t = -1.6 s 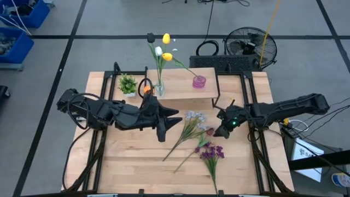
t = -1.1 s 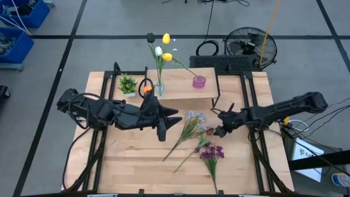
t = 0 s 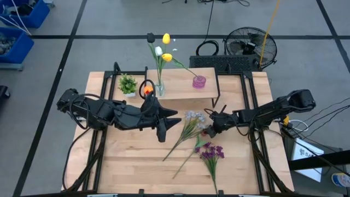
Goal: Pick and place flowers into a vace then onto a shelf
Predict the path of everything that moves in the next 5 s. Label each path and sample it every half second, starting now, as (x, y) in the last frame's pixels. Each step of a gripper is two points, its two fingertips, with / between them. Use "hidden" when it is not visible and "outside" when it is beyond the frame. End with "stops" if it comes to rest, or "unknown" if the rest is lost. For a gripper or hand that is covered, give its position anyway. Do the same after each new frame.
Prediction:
dark red tulip: (193, 150) (205, 111) (216, 71) (220, 65) (225, 63) (228, 62) (230, 61) (229, 60) (227, 61) (223, 64) (219, 66)
robot's right gripper: (204, 132)/(205, 131) (199, 119)/(199, 119) (227, 68)/(227, 67) (231, 58)/(231, 58) (239, 56)/(239, 56) (242, 54)/(242, 54) (246, 52)/(246, 52) (243, 52)/(243, 52) (244, 51)/(244, 51) (237, 55)/(237, 55) (221, 64)/(224, 60)

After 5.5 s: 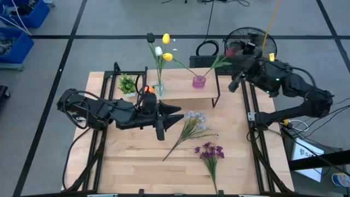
purple flower bunch: (211, 161) (211, 161) (211, 161) (210, 161) (207, 160) (205, 160) (205, 157) (204, 149) (212, 114) (215, 84) (209, 68)
robot's left gripper: (181, 109)/(184, 115) (181, 109)/(184, 116) (182, 118)/(186, 124) (186, 119)/(190, 124) (186, 118)/(190, 124) (186, 118)/(190, 124) (186, 118)/(190, 124) (186, 118)/(191, 124) (187, 116)/(191, 122) (182, 108)/(186, 114) (182, 110)/(186, 116)
robot's right gripper: (224, 64)/(230, 57) (230, 90)/(230, 81) (231, 143)/(231, 137) (222, 163)/(224, 160) (213, 161)/(217, 158) (205, 155)/(207, 153) (202, 153)/(202, 153) (206, 142)/(206, 142) (212, 117)/(212, 117) (229, 76)/(229, 76) (214, 64)/(214, 64)

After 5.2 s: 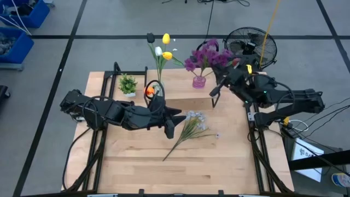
purple flower bunch: (207, 61) (202, 57) (202, 58) (202, 59) (201, 59) (201, 59) (201, 59) (201, 59) (201, 59) (196, 60) (194, 61)
pale blue flower bunch: (190, 131) (190, 131) (190, 131) (190, 131) (190, 131) (190, 131) (190, 131) (190, 130) (196, 125) (204, 108) (209, 104)
robot's left gripper: (182, 111)/(186, 116) (182, 114)/(186, 120) (182, 114)/(186, 120) (182, 114)/(186, 120) (182, 114)/(186, 120) (184, 120)/(187, 126) (187, 132)/(192, 137) (182, 132)/(187, 135) (192, 133)/(192, 133) (196, 115)/(196, 115) (199, 112)/(199, 112)
robot's right gripper: (211, 63)/(211, 63) (207, 60)/(207, 60) (208, 59)/(208, 59) (206, 58)/(210, 56) (218, 53)/(225, 48) (222, 115)/(218, 107) (224, 134)/(221, 127) (225, 135)/(223, 129) (224, 135)/(223, 130) (207, 142)/(205, 139) (201, 126)/(199, 122)

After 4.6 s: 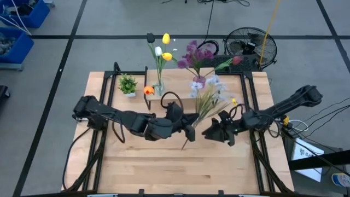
pale blue flower bunch: (206, 105) (210, 104) (213, 103) (215, 108) (216, 98) (217, 85) (218, 72) (216, 66) (212, 64) (212, 65) (229, 68)
robot's left gripper: (199, 114)/(199, 114) (201, 113)/(201, 113) (205, 116)/(205, 116) (206, 121)/(207, 122) (203, 118)/(206, 123) (195, 101)/(197, 107) stops
robot's right gripper: (205, 138)/(202, 134) (201, 126)/(199, 122) (204, 125)/(202, 120) (203, 122)/(203, 122) (216, 107)/(216, 107) (225, 84)/(225, 84) (210, 75)/(210, 75) (206, 73)/(206, 73) (204, 72)/(208, 69) (206, 71)/(210, 66) (228, 66)/(233, 61)

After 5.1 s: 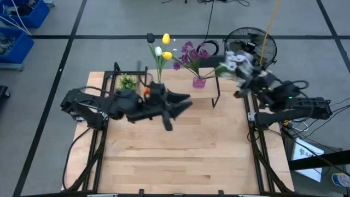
pale blue flower bunch: (232, 69) (229, 77) (221, 77) (216, 72) (210, 66) (209, 62) stops
robot's left gripper: (191, 96)/(193, 103) (179, 83)/(182, 90) (181, 93)/(184, 101) (191, 80)/(194, 84) (197, 74)/(197, 74) (195, 74)/(196, 76) (195, 74)/(196, 76) (195, 74)/(196, 75) (195, 73)/(196, 74) (173, 75)/(174, 77) (123, 97)/(122, 99)
robot's right gripper: (235, 66)/(240, 60) (226, 73)/(231, 67) (223, 67)/(228, 62) (216, 64)/(216, 63) (210, 62)/(210, 62) (207, 65)/(210, 62) (216, 61)/(221, 56) (227, 56)/(232, 52) (236, 58)/(240, 52) (257, 66)/(260, 59) (259, 105)/(256, 99)

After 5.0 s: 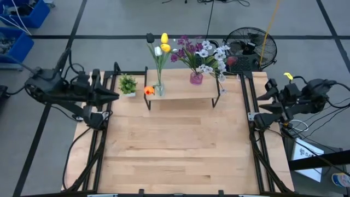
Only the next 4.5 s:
robot's left gripper: (123, 97)/(122, 99) (130, 116)/(129, 118) (126, 121)/(126, 123) (134, 118)/(134, 120) stops
robot's right gripper: (259, 105)/(256, 99) (251, 105)/(250, 100) (246, 110)/(244, 105) (232, 122)/(230, 117) (225, 132)/(222, 127) stops

